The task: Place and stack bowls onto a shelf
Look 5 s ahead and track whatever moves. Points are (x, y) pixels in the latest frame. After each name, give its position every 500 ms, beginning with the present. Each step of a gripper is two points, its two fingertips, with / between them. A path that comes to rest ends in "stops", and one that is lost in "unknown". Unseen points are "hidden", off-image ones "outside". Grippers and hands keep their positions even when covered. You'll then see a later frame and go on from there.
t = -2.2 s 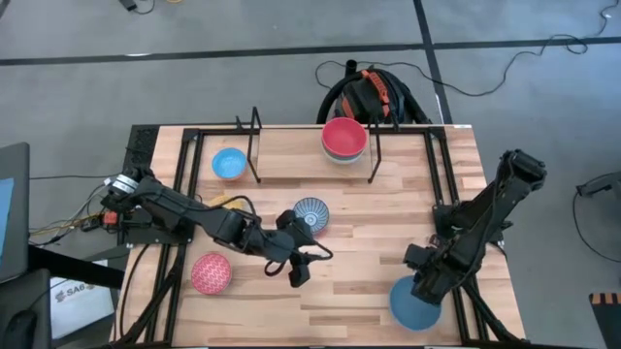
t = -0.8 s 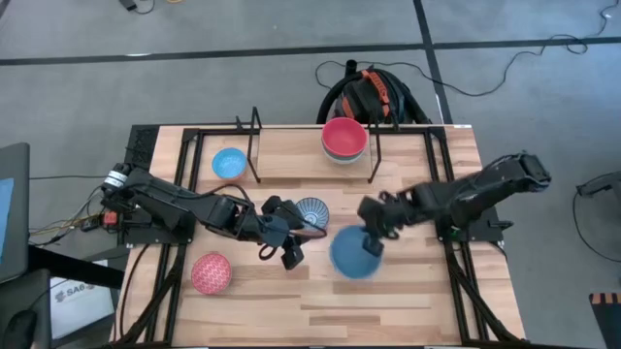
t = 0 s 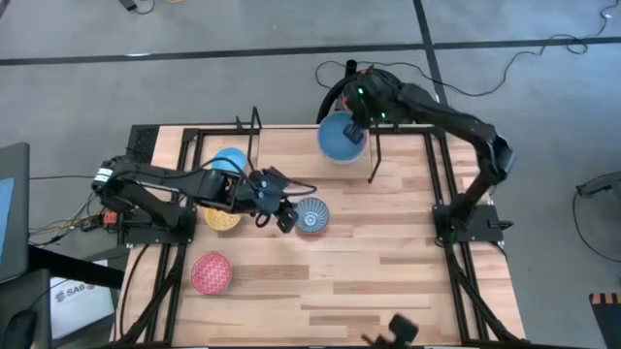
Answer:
robot's left gripper: (290, 196)/(297, 204) (284, 185)/(292, 192) (284, 183)/(292, 189) (284, 177)/(292, 183) (283, 172)/(291, 178) (282, 168)/(290, 173) (282, 174)/(291, 180) (272, 196)/(280, 203) (271, 202)/(279, 209) stops
robot's right gripper: (352, 119)/(353, 118) (357, 117)/(358, 116) (351, 118)/(353, 115) (339, 107)/(342, 101) (334, 109)/(336, 107) (337, 116)/(339, 114) (321, 137)/(322, 133) (319, 194)/(323, 190) (325, 217)/(333, 210) (325, 212)/(327, 210) (324, 209)/(324, 208)

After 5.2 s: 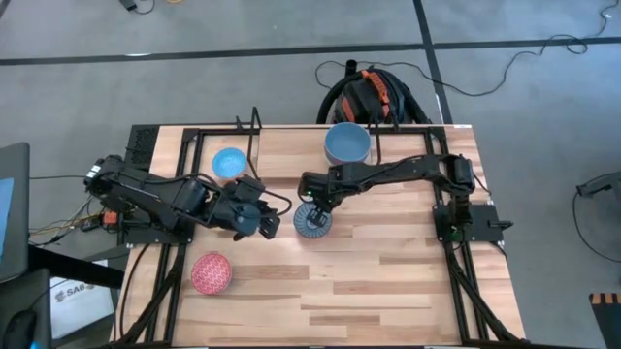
blue and white striped bowl: (312, 220) (295, 175) (287, 152) (288, 149) (289, 147) stops
robot's left gripper: (269, 204)/(278, 211) (267, 200)/(275, 207) (265, 175)/(274, 179) (264, 169)/(273, 172) (261, 165)/(271, 168) (259, 166)/(268, 169) (252, 183)/(261, 187) (220, 217)/(229, 224) (206, 235)/(211, 246) (205, 244)/(210, 255) (204, 245)/(209, 256)
robot's right gripper: (320, 206)/(320, 205) (300, 170)/(300, 169) (286, 128)/(286, 127) (288, 133)/(288, 132) (295, 134)/(295, 132) (293, 135)/(295, 129) (292, 119)/(296, 110) (274, 174)/(277, 166) (249, 257)/(247, 245) (237, 271)/(236, 260) (234, 288)/(225, 275)

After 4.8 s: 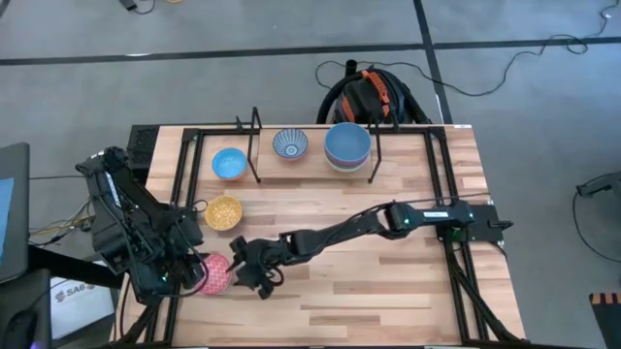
pink patterned bowl: (211, 273) (214, 272) (217, 269) (224, 259) (246, 248) (265, 237) (277, 229) (285, 229) (288, 228) stops
robot's left gripper: (204, 245)/(210, 255) (203, 245)/(209, 255) (205, 246)/(211, 255) (208, 251)/(213, 258) (208, 242)/(214, 247) (239, 224)/(245, 229) (261, 217)/(266, 221) (269, 219)/(270, 220) (272, 212)/(272, 212) (274, 208)/(279, 214) (275, 215)/(276, 217)
robot's right gripper: (233, 286)/(226, 273) (232, 282)/(223, 270) (241, 280)/(232, 271) (238, 272)/(237, 271) (258, 261)/(258, 261) (284, 252)/(284, 252) (295, 240)/(294, 240) (299, 242)/(299, 241) (301, 236)/(301, 236) stops

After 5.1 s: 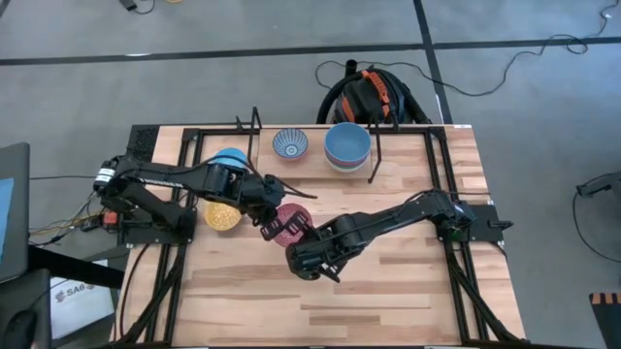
pink patterned bowl: (292, 225) (292, 224) (288, 219) (282, 206) (280, 198) (280, 198) (279, 198) (279, 198) (278, 199) (278, 199) (286, 203)
robot's left gripper: (277, 215)/(278, 217) (280, 210)/(281, 214) (275, 208)/(276, 211) (264, 195)/(265, 198) (243, 192)/(245, 194) (258, 197)/(260, 199) (261, 188)/(267, 191) (264, 197)/(271, 199) (264, 196)/(271, 198) (259, 198)/(266, 200) (273, 198)/(274, 198)
robot's right gripper: (305, 238)/(305, 237) (304, 236)/(304, 236) (299, 233)/(299, 233) (298, 224)/(298, 224) (298, 218)/(298, 218) (322, 232)/(323, 230) (316, 218)/(317, 216) (328, 202)/(332, 195) (334, 201)/(339, 190) (334, 198)/(338, 188) (328, 196)/(333, 186)

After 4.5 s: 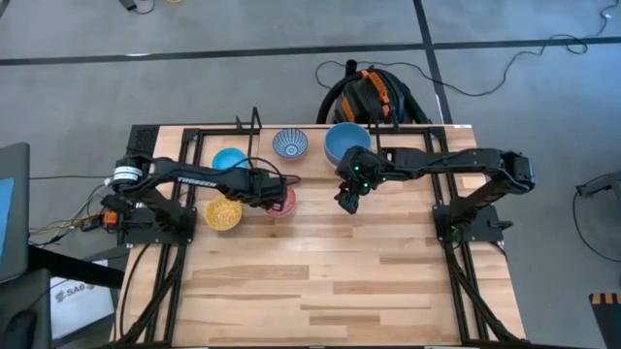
pink patterned bowl: (278, 199) (286, 203) (303, 208) (308, 205) (305, 197) (296, 175) (289, 145) (294, 141) (293, 144) stops
robot's left gripper: (259, 198)/(266, 200) (273, 198)/(274, 198) (292, 194)/(292, 194) (298, 192)/(298, 192) (308, 188)/(311, 190) (280, 135)/(287, 139) (261, 141)/(269, 144) stops
robot's right gripper: (334, 198)/(338, 188) (328, 196)/(333, 186) (317, 208)/(321, 200) (317, 197)/(322, 191) (323, 191)/(324, 190) (295, 155)/(296, 153) (294, 129)/(295, 128) (296, 128)/(296, 127) (293, 134)/(295, 131) (285, 124)/(290, 116) (286, 129)/(288, 127)

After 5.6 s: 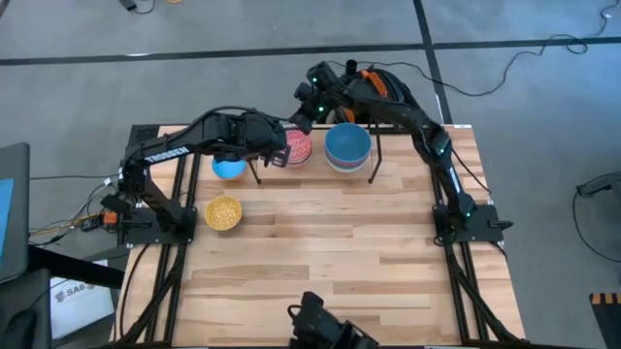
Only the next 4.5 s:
yellow patterned bowl: (223, 213) (223, 213) hidden hidden hidden hidden hidden (285, 139) (292, 141) (293, 143)
robot's left gripper: (262, 142)/(270, 145) (239, 189)/(246, 193) (231, 219)/(237, 223) (235, 220)/(241, 226) (235, 225)/(238, 229) (260, 221)/(260, 221) (277, 171)/(277, 172) (287, 153)/(287, 154) (287, 157)/(287, 158) (290, 155)/(287, 160)
robot's right gripper: (289, 122)/(290, 120) (305, 140)/(305, 137) (315, 185)/(316, 179) (341, 208)/(343, 202) (350, 201)/(354, 196) (358, 197)/(362, 191) (368, 191)/(371, 187) (376, 189)/(379, 185) stops

